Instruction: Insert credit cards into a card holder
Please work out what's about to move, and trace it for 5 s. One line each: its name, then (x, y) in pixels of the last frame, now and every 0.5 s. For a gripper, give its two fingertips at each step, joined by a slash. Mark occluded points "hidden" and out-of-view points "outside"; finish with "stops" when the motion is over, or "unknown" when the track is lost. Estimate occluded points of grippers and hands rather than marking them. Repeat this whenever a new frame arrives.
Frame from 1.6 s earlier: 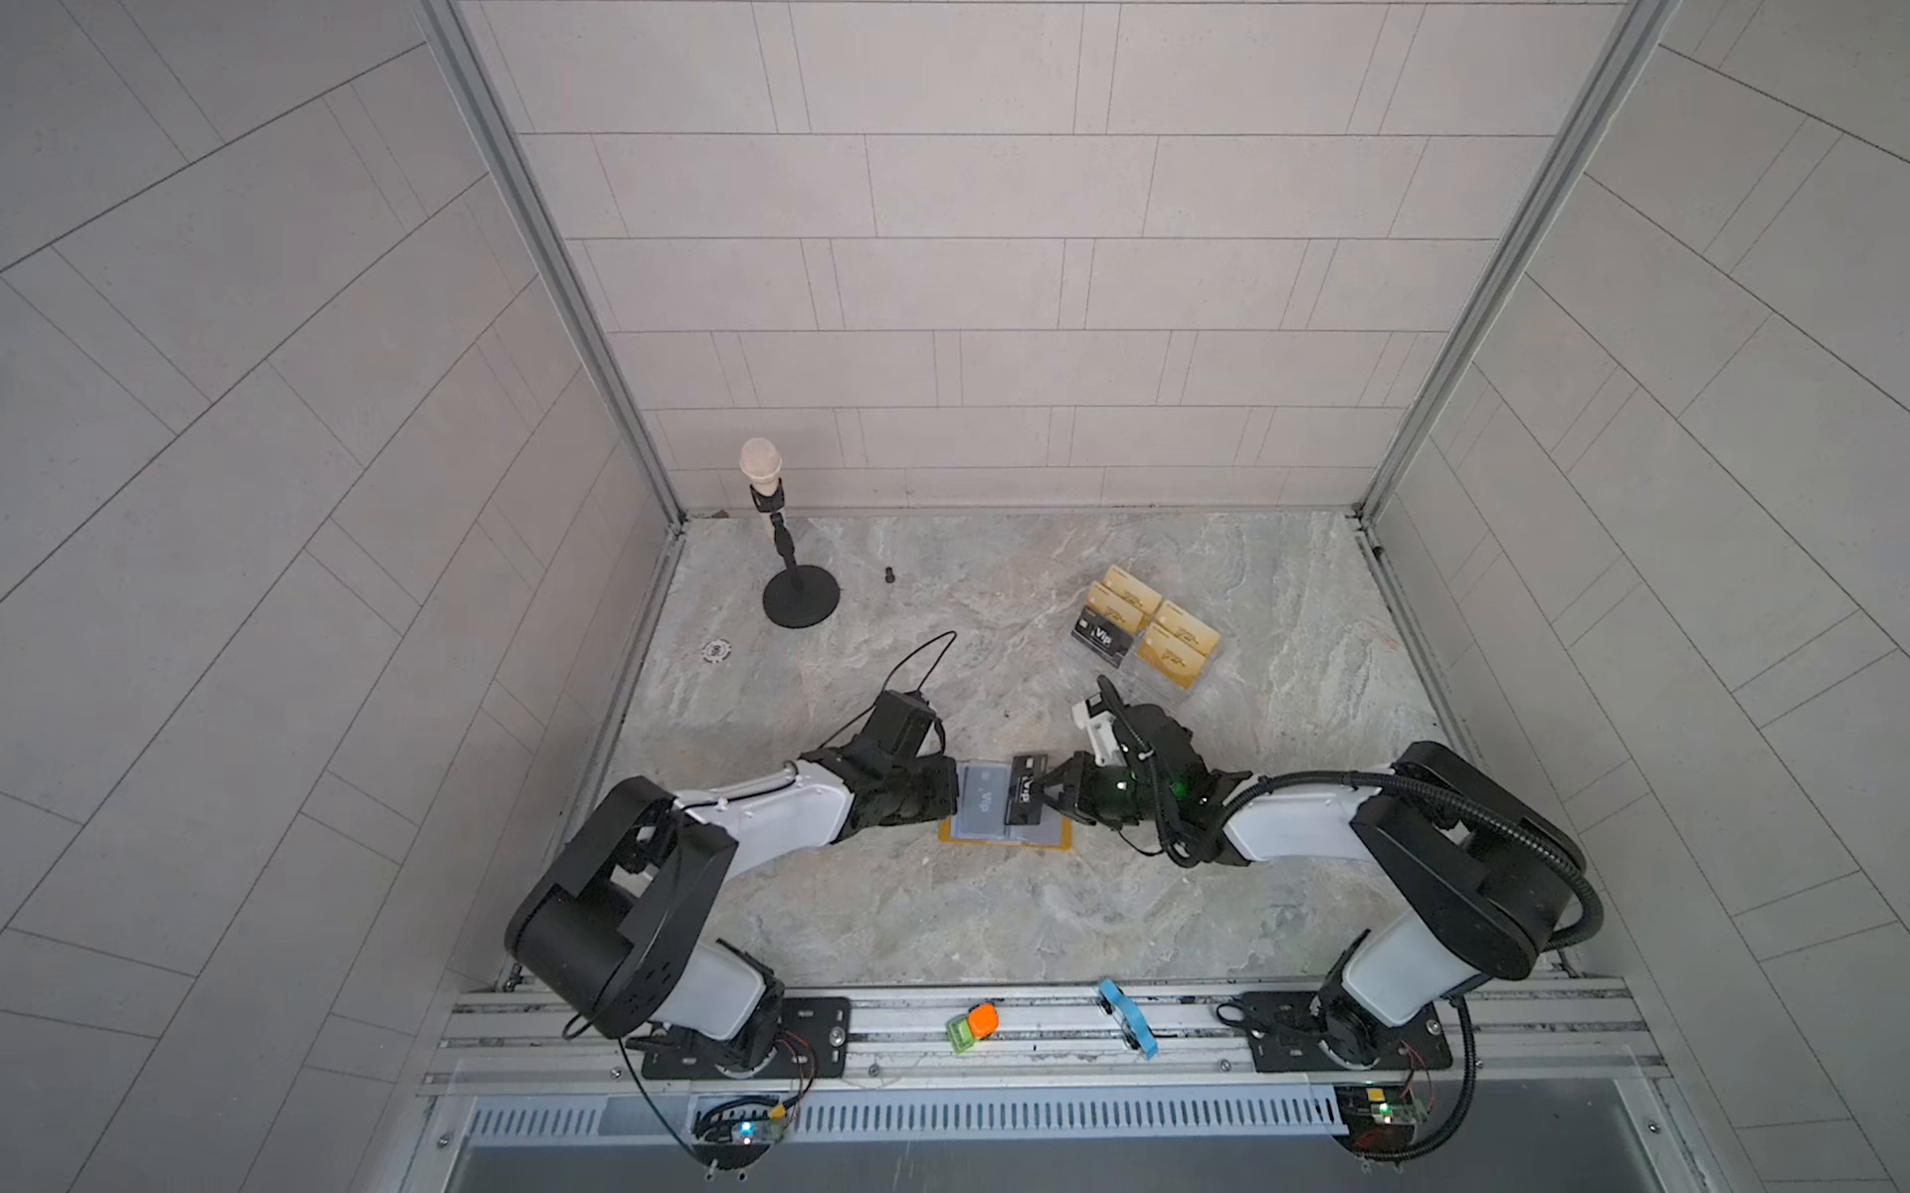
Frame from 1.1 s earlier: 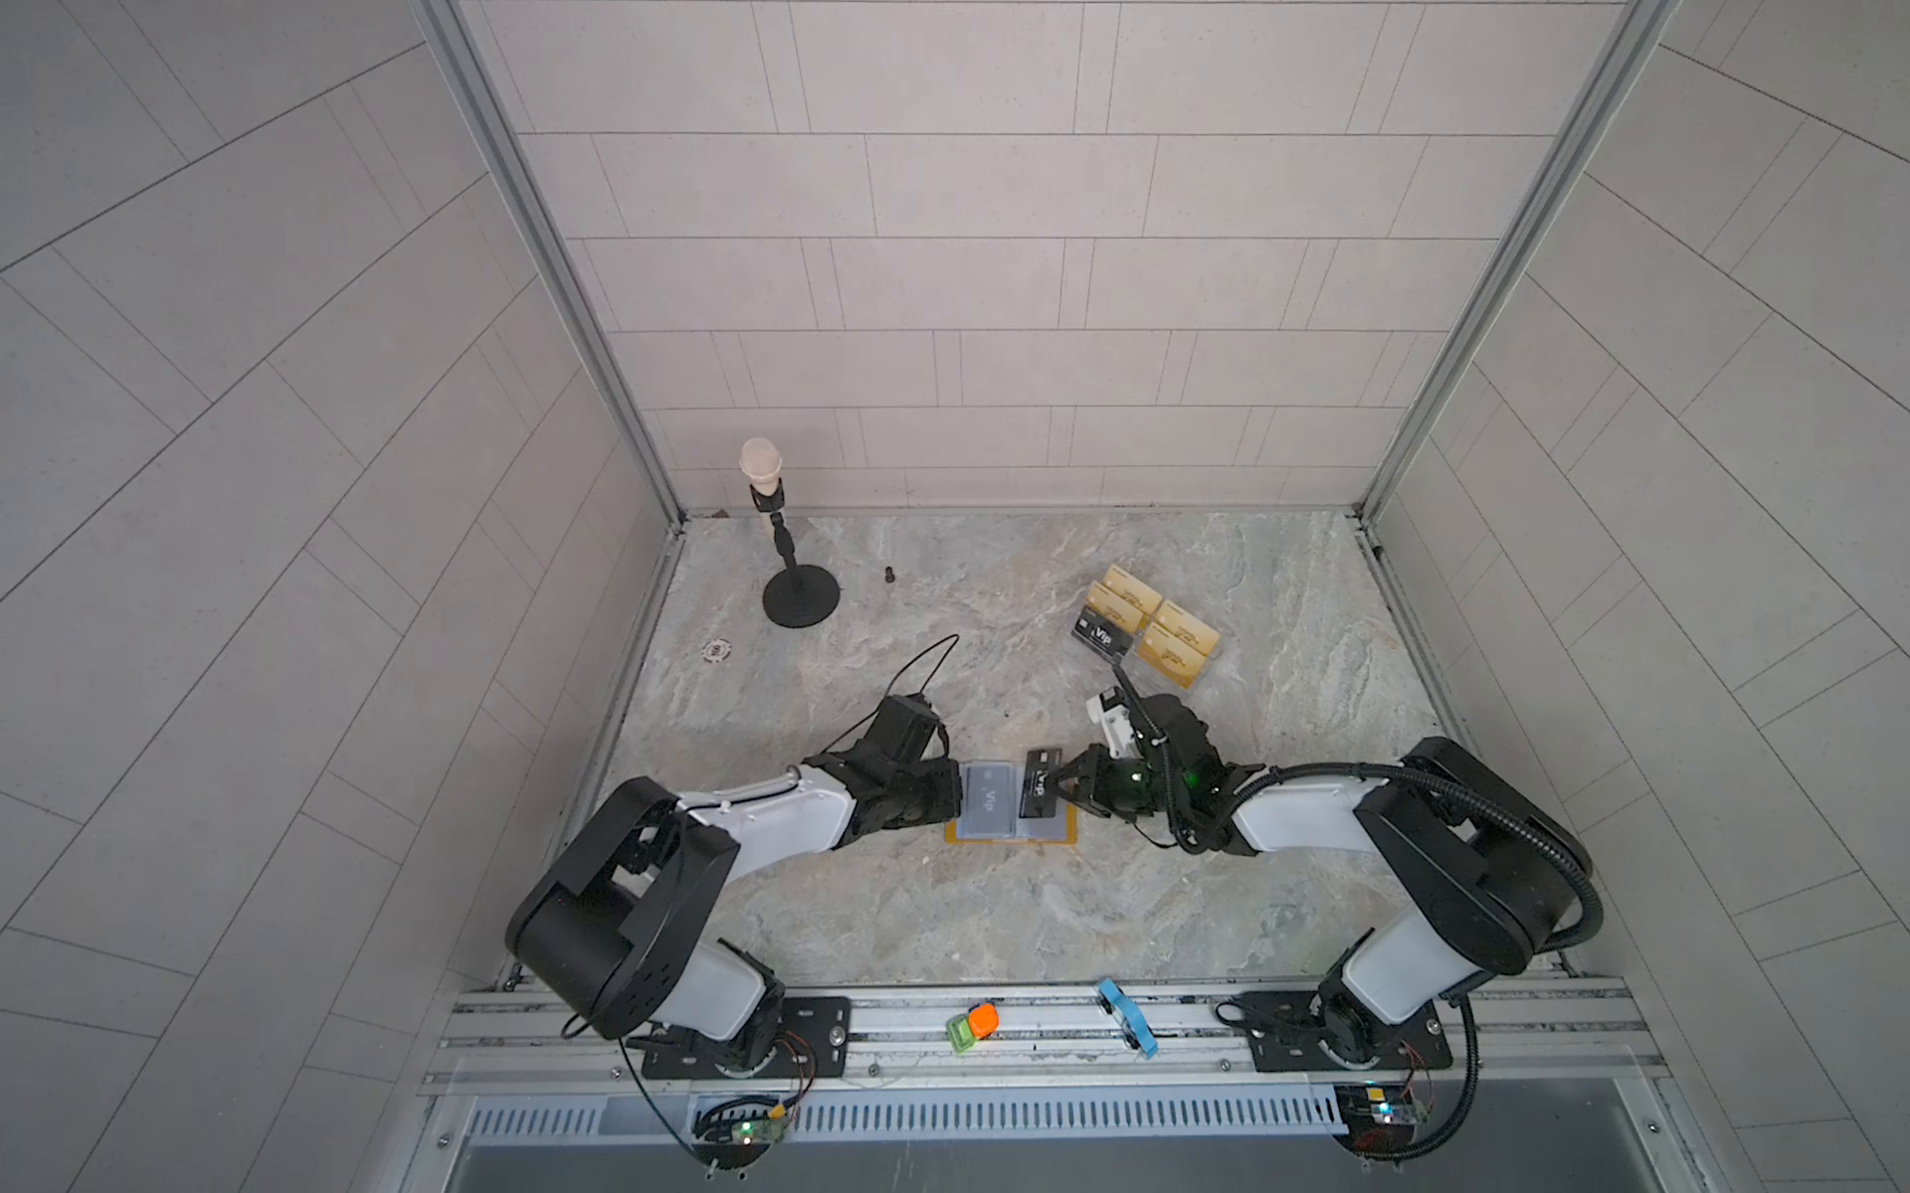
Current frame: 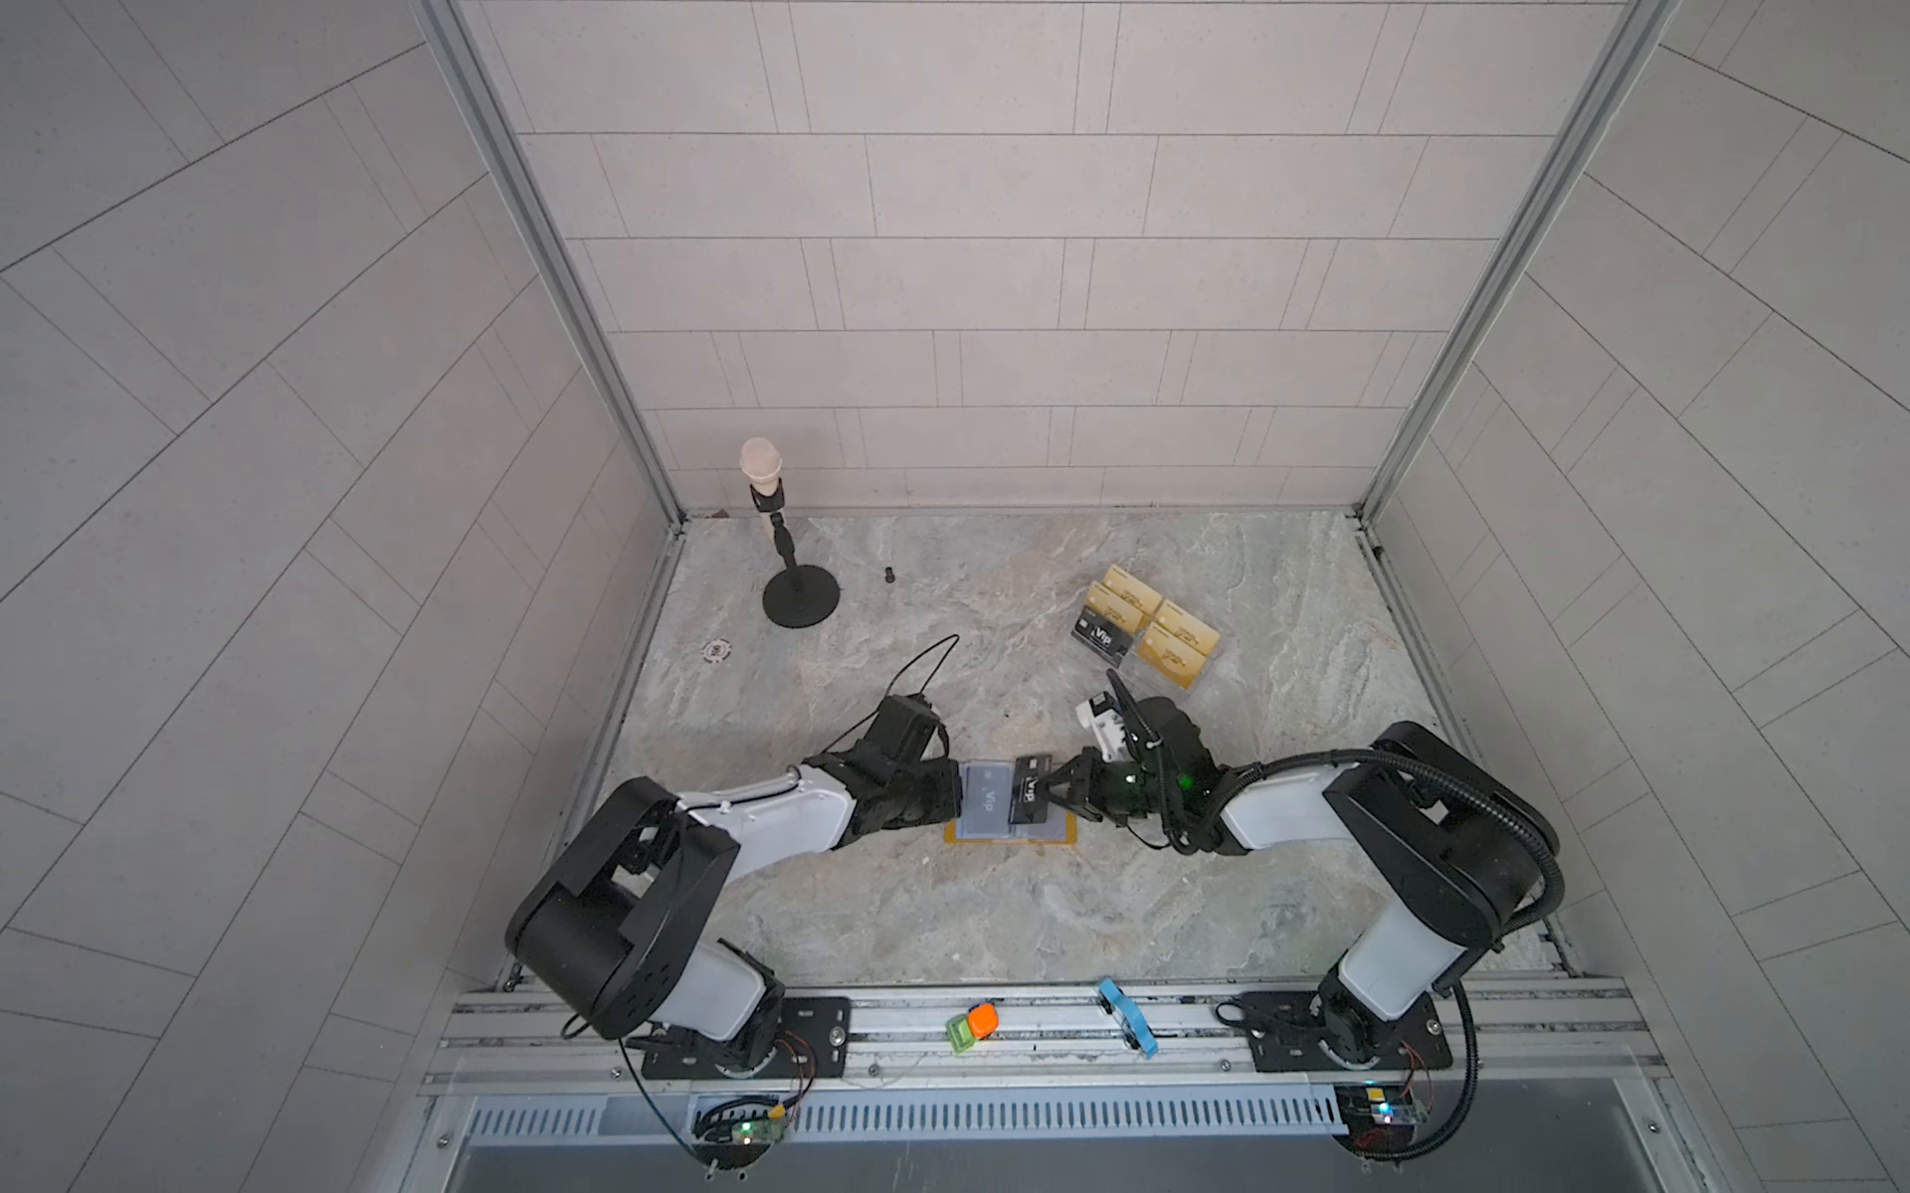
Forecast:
right gripper: (1038, 781)/(1042, 793) (1038, 781)/(1042, 793) (1038, 781)/(1042, 793) (1035, 787)/(1038, 799) (1033, 790)/(1036, 802) (1031, 790)/(1034, 802) (1027, 787)/(1030, 799) (1026, 788)/(1029, 800) (1021, 790)/(1024, 802) (1004, 799)/(1011, 811) (985, 803)/(996, 817)

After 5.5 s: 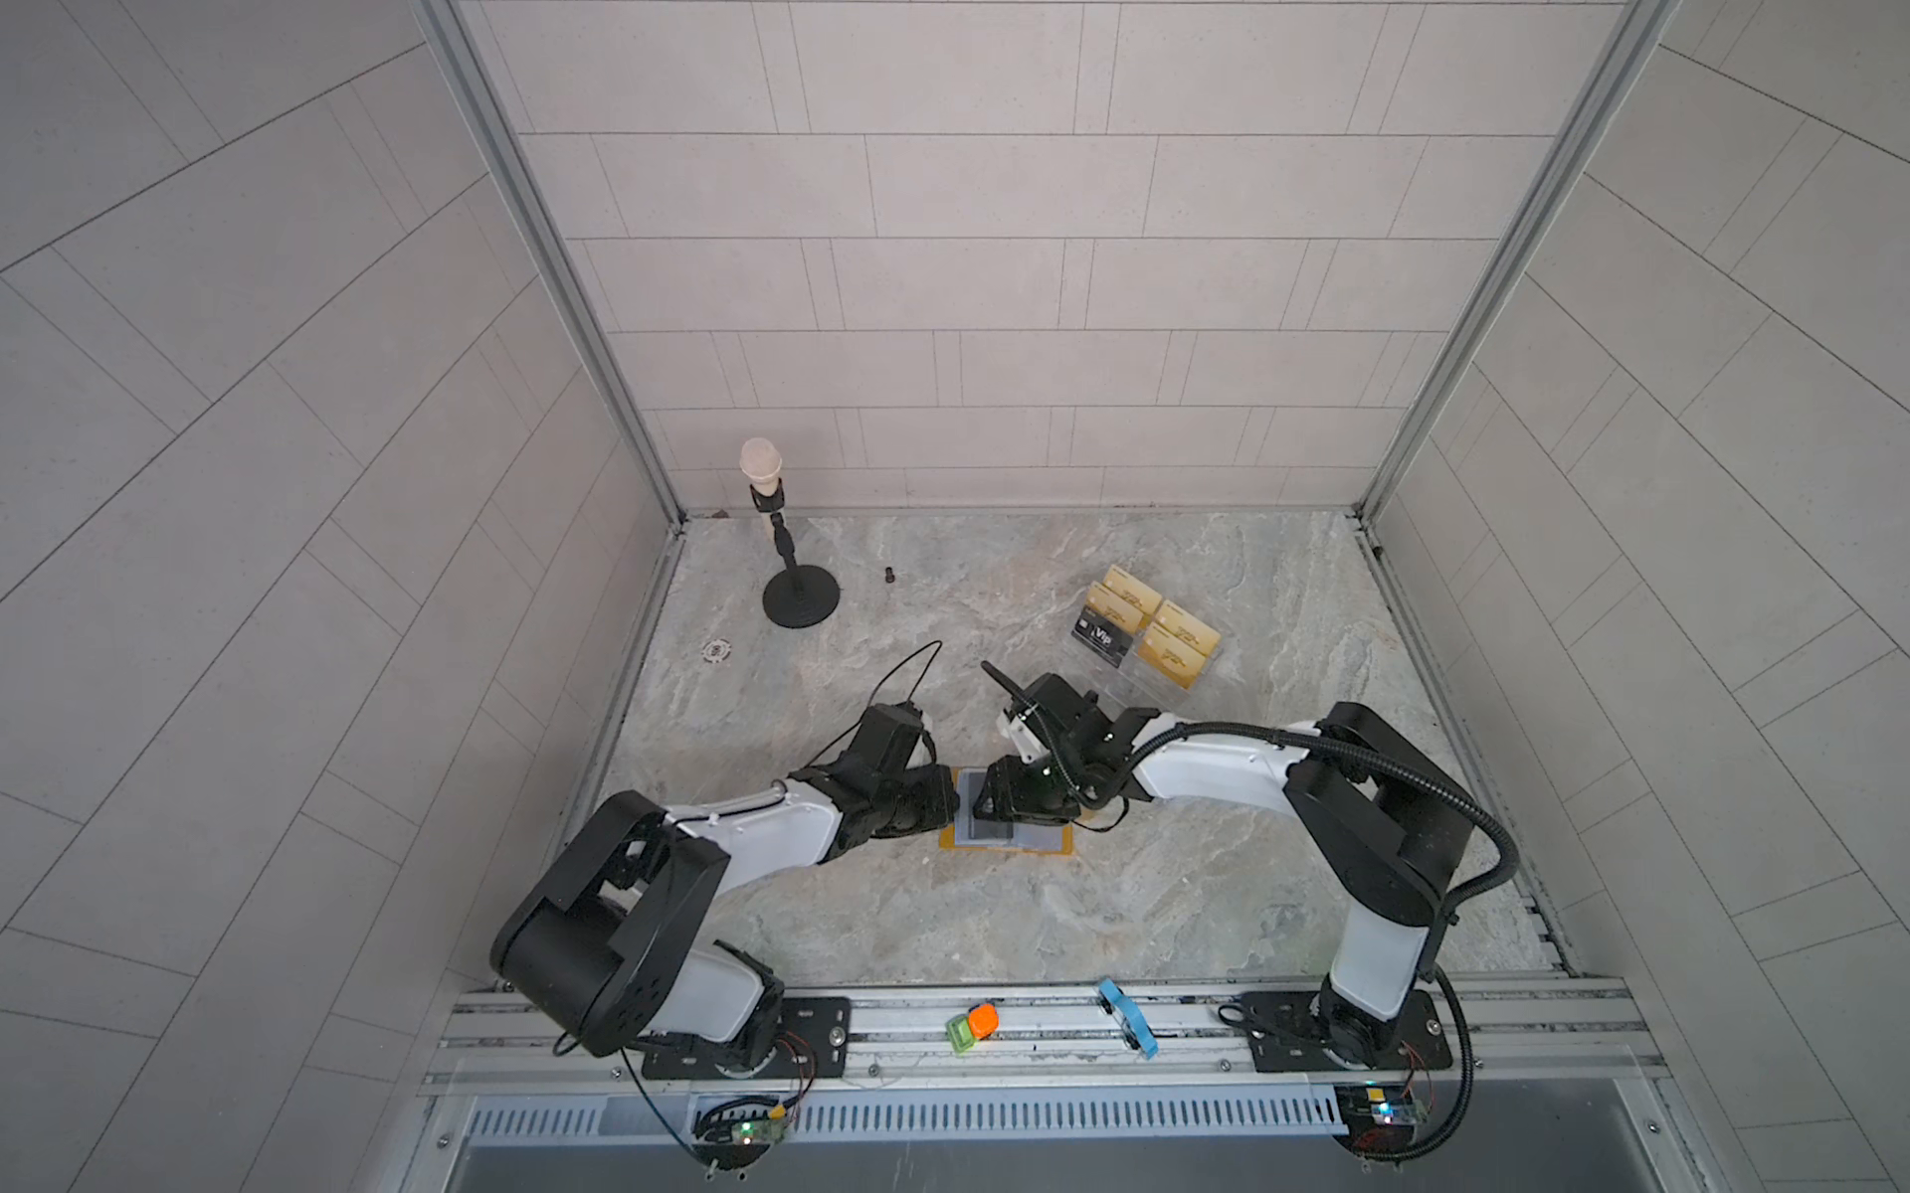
left gripper: (958, 811)/(958, 799) (963, 811)/(963, 799) (969, 807)/(969, 796) (971, 806)/(971, 796) (976, 805)/(976, 796) (976, 799)/(976, 790) (979, 797)/(979, 788) (975, 799)/(977, 790) (948, 804)/(961, 796) (956, 827)/(973, 826) (1006, 842)/(1024, 839)
right gripper: (973, 805)/(991, 817) (980, 812)/(1000, 824) (992, 810)/(1007, 823) (999, 809)/(1010, 823) (1006, 805)/(1015, 820) (1005, 799)/(1013, 814) (999, 799)/(1008, 814) (1005, 792)/(1014, 806) (1040, 764)/(1049, 776) (1061, 781)/(1070, 793) (1082, 784)/(1091, 796)

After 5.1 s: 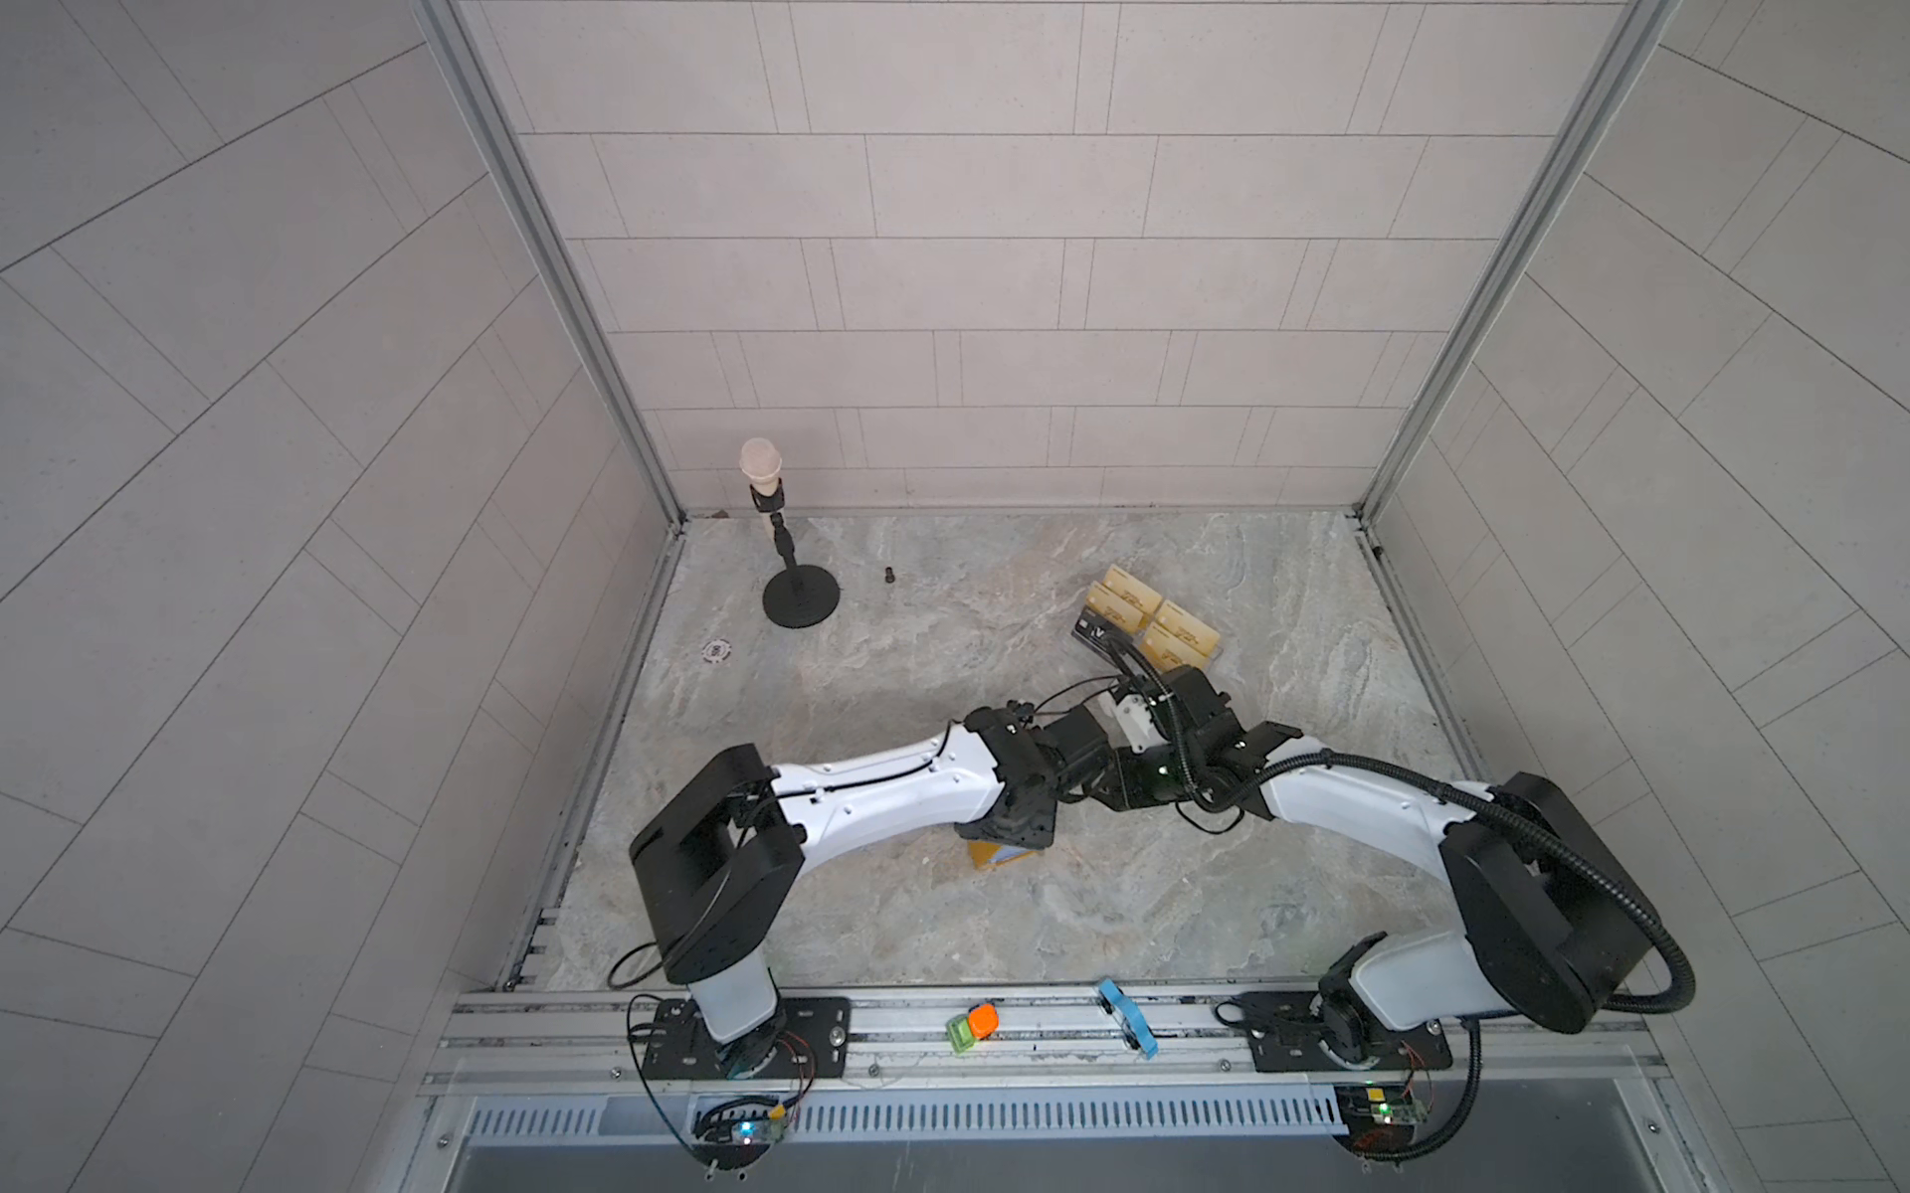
left gripper: (1018, 844)/(1036, 841) (1042, 859)/(1059, 856) (1024, 845)/(1037, 835) (979, 802)/(986, 784) (984, 803)/(994, 786) (996, 802)/(1009, 790) (1000, 784)/(1014, 771) (975, 768)/(984, 751) (973, 804)/(980, 791) (985, 805)/(991, 791) (989, 808)/(995, 793)
right gripper: (1086, 784)/(1095, 796) (1095, 778)/(1104, 790) (1075, 775)/(1084, 787) (1028, 770)/(1037, 782) (1010, 802)/(1019, 814) (1017, 824)/(1026, 836) (1011, 817)/(1020, 829) stops

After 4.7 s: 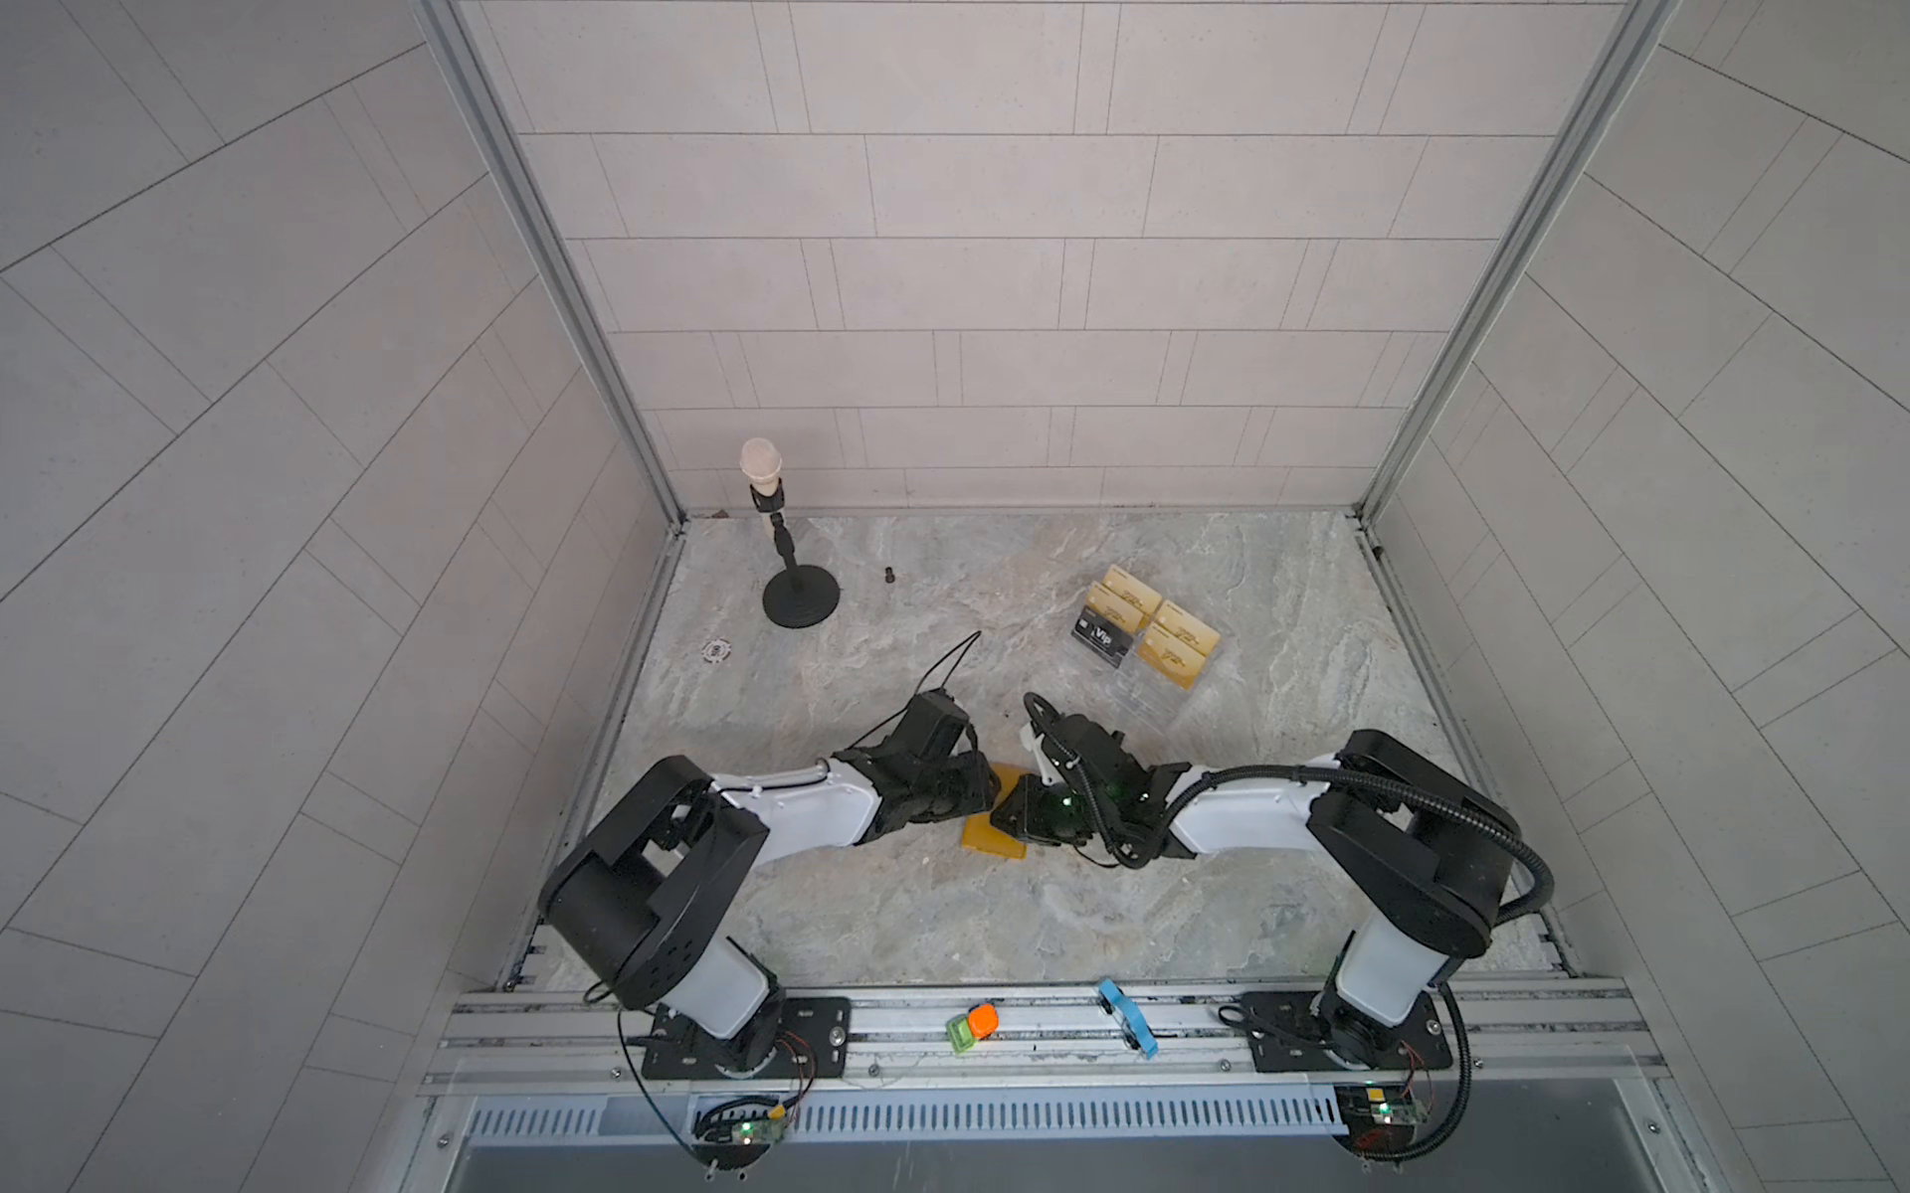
right gripper: (991, 817)/(1000, 829) (1009, 811)/(1018, 823) (1030, 781)/(1039, 795) (1055, 787)/(1064, 804) (1060, 801)/(1069, 819) (1056, 801)/(1065, 819) (1056, 799)/(1065, 817) (1051, 799)/(1060, 815) (1034, 796)/(1043, 808) stops

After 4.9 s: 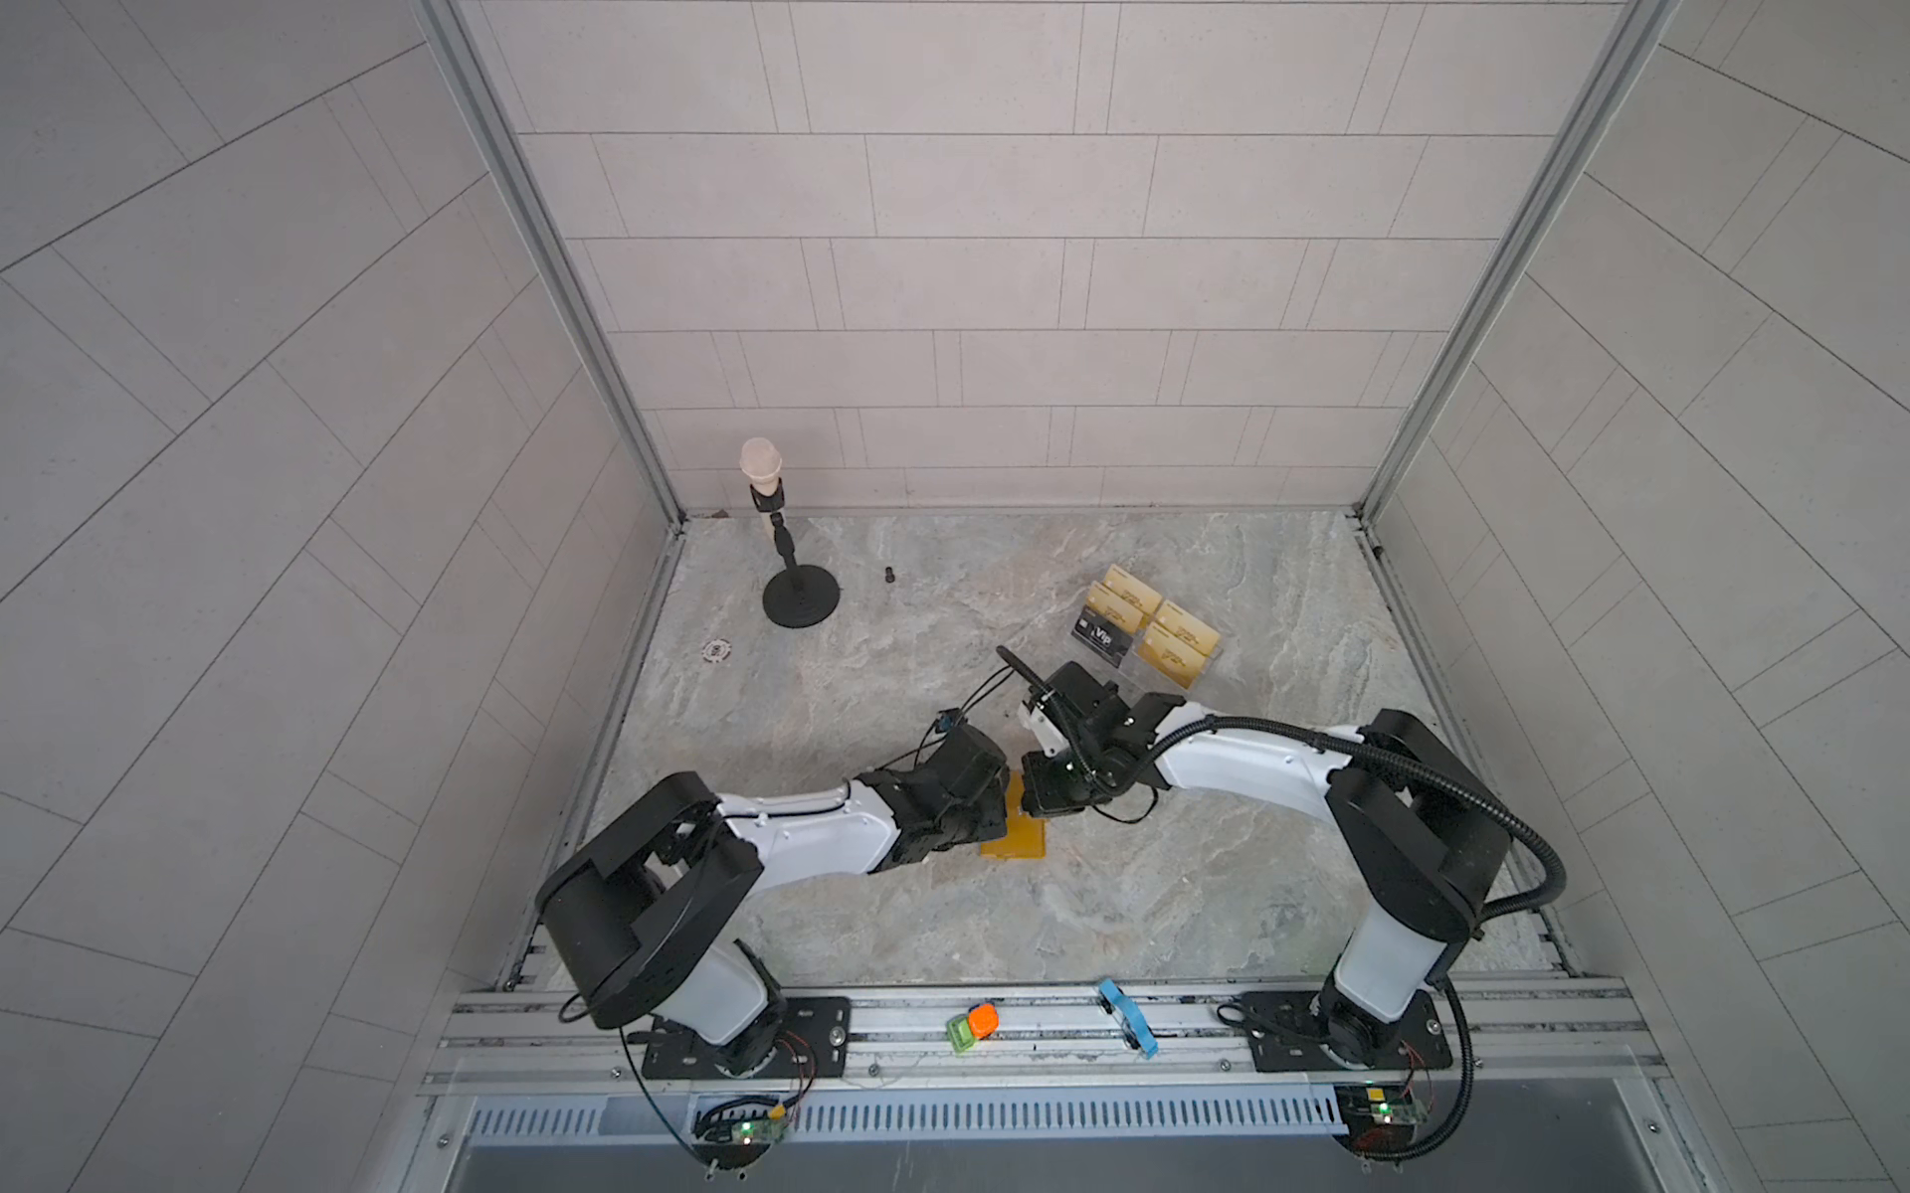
left gripper: (997, 832)/(1006, 817) (997, 832)/(1006, 817) (997, 832)/(1006, 817) (995, 834)/(1004, 819) (994, 835)/(1003, 820) (993, 835)/(1002, 820) (991, 835)/(1000, 820) (988, 838)/(997, 823) (967, 838)/(976, 823) (975, 836)/(987, 823) (958, 790)/(972, 778)
right gripper: (1021, 799)/(1030, 811) (1018, 799)/(1027, 811) (1017, 799)/(1026, 811) (1013, 802)/(1022, 814) (1010, 805)/(1019, 817) (1008, 805)/(1017, 817) (1006, 805)/(1015, 817) (1006, 808)/(1015, 820) (1036, 796)/(1045, 808) (1019, 796)/(1028, 808) (1064, 741)/(1073, 757)

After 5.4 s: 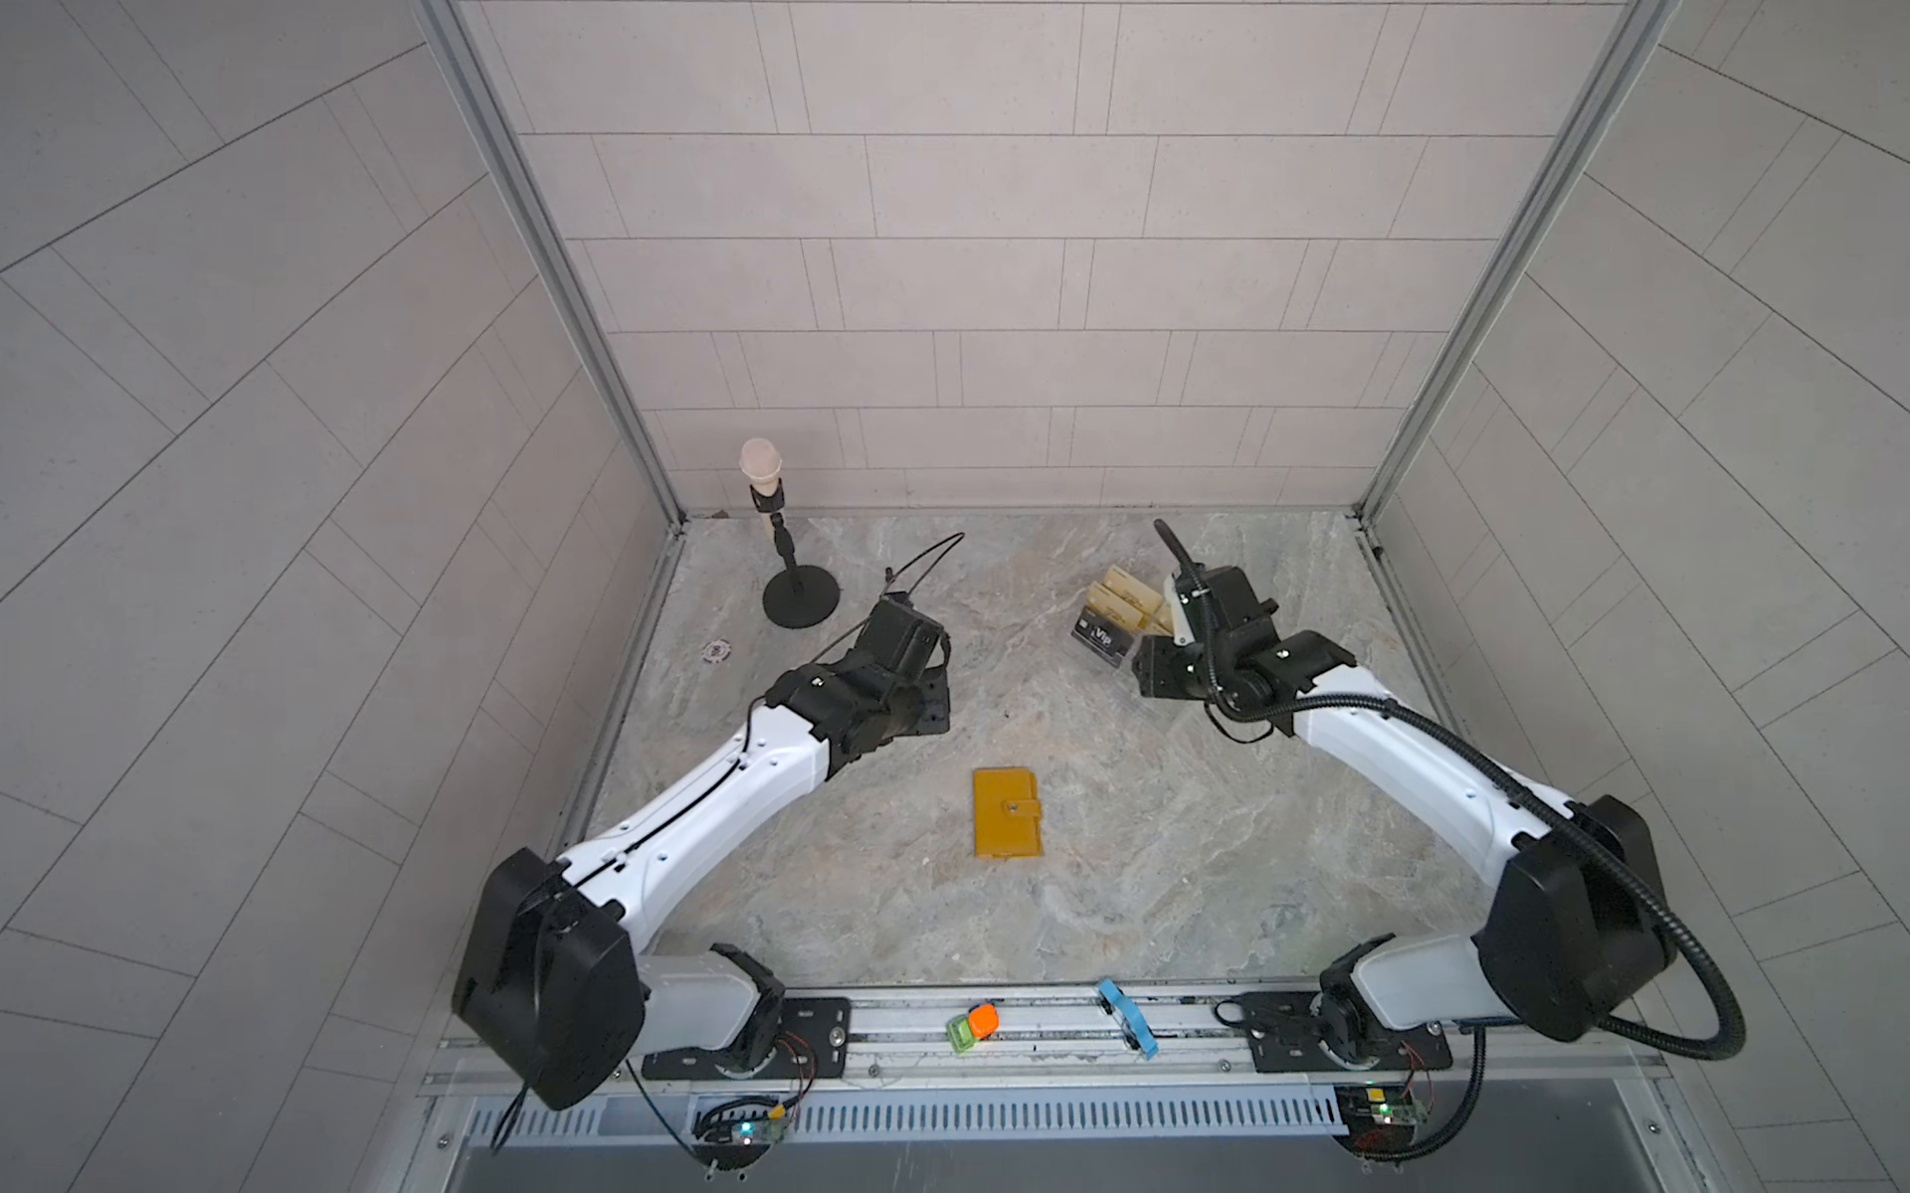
left gripper: (931, 731)/(946, 719) (940, 746)/(955, 734) (940, 758)/(955, 746) (940, 759)/(955, 747) (938, 764)/(953, 752) (937, 768)/(952, 756) (945, 758)/(954, 730) (917, 727)/(875, 698) (835, 695)/(713, 709) (830, 667)/(724, 680) (821, 653)/(719, 668)
right gripper: (1134, 668)/(1143, 689) (1179, 665)/(1182, 683) (1170, 677)/(1176, 695) (1163, 659)/(1171, 679) (1159, 646)/(1172, 670) (1156, 637)/(1174, 665) (1160, 628)/(1181, 660) (1186, 637)/(1222, 659) (1222, 675)/(1288, 669) stops

